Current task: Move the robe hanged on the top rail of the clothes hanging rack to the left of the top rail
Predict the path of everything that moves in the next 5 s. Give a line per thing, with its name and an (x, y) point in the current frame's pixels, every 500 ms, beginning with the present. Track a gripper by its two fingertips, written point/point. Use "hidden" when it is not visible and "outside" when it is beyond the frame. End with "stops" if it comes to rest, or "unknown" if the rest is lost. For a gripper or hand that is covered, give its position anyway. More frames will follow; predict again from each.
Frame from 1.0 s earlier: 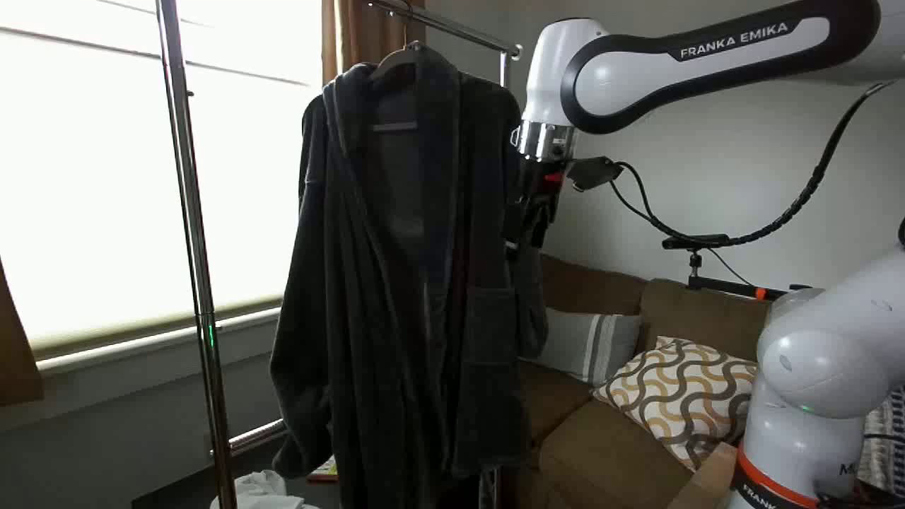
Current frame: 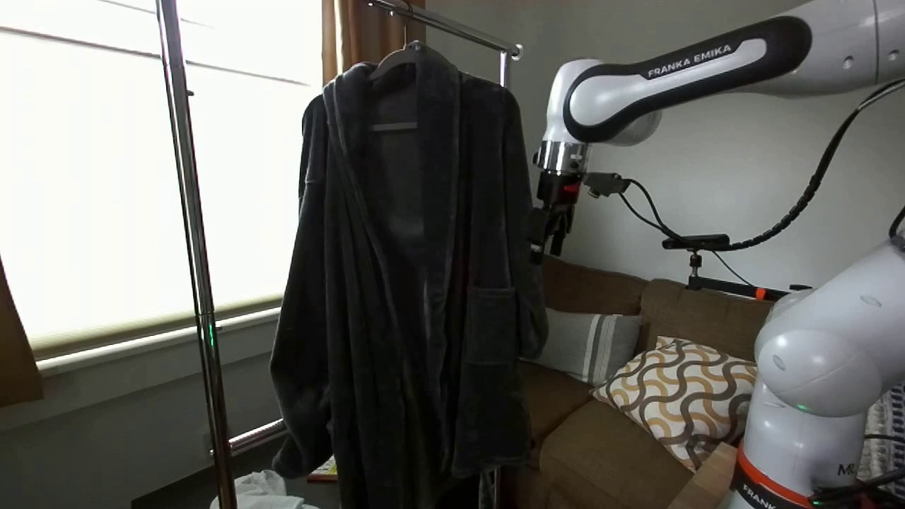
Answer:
gripper: (555, 256)/(537, 264) (567, 273)/(563, 280) (582, 190)/(588, 198) (556, 119)/(556, 121) (539, 97)/(531, 94) (507, 67)/(495, 63) (476, 100)/(468, 97) (480, 78)/(478, 77) (486, 78)/(486, 77) (491, 77)/(486, 70) (484, 89)/(475, 77)

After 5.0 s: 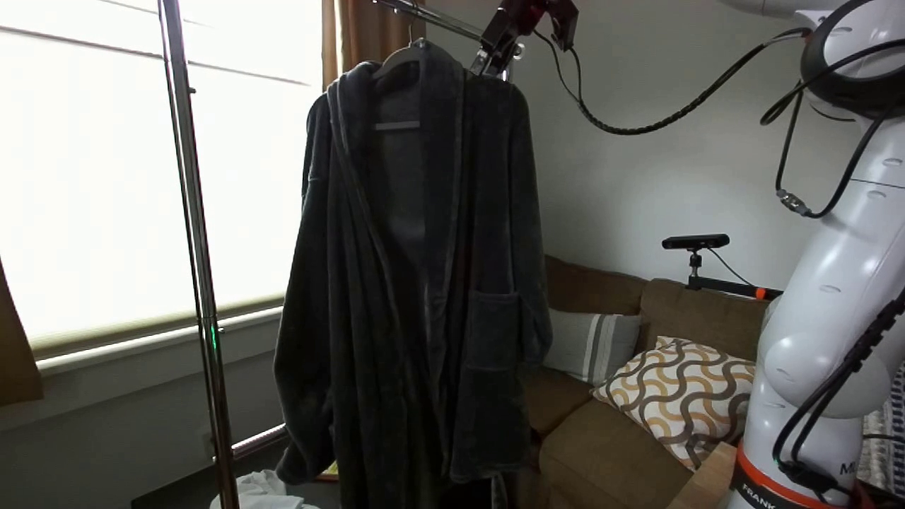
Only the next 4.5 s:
dark grey robe: (410, 284) (413, 284) (415, 283) (420, 283) (434, 285) (417, 263) (378, 249) (338, 247) (321, 250) (304, 253)
grey clothes hanger: (410, 86) (412, 85) (414, 84) (416, 83) (417, 80) (393, 70) (344, 45) (302, 33) (281, 37) (261, 41)
gripper: (484, 89)/(475, 77) (480, 93)/(474, 85) (477, 94)/(475, 93) (480, 80)/(480, 79) (481, 74)/(481, 73) (453, 51)/(452, 50) (408, 8)/(406, 7) (344, 3)/(342, 0) outside outside

